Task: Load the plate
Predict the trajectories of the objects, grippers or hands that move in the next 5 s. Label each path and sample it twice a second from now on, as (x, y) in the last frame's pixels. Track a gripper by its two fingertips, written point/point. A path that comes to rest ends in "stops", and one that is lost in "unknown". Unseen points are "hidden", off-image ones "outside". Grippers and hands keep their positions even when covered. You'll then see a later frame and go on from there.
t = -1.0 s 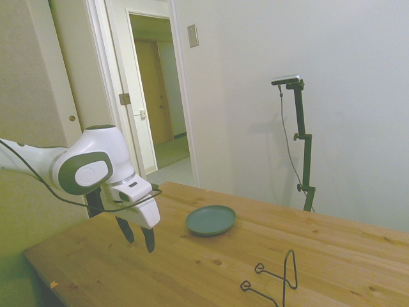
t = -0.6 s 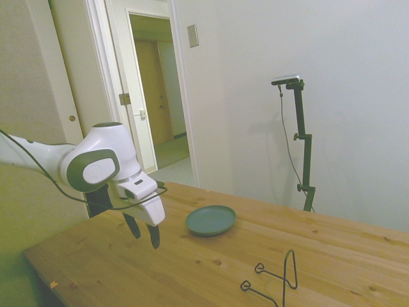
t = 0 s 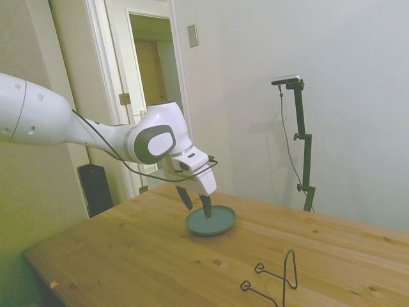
gripper: (202, 217)/(186, 210) (217, 214)/(201, 207) (233, 224)/(218, 215) (233, 229)/(219, 216) (234, 233)/(221, 219) (232, 233)/(218, 218) (229, 232)/(215, 217) (228, 233)/(215, 218) (226, 231)/(218, 222) (224, 228)/(222, 225) (223, 224)/(223, 224)

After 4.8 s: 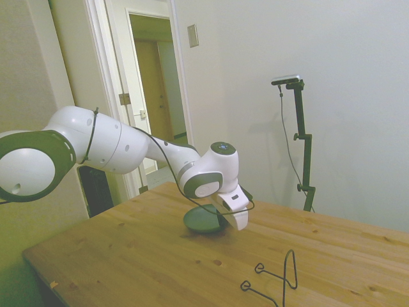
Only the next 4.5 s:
teal plate: (208, 218) (204, 210) (200, 202) (213, 206) (232, 212) (253, 223) (270, 238) (273, 252) (271, 257) (273, 259)
gripper: (223, 226)/(223, 226) (217, 215)/(217, 215) (214, 195)/(214, 195) (228, 192)/(228, 192) (250, 190)/(250, 190) (265, 191)/(265, 191) (290, 205)/(290, 205) (291, 219)/(291, 219) (290, 226)/(290, 226) (291, 225)/(288, 227)

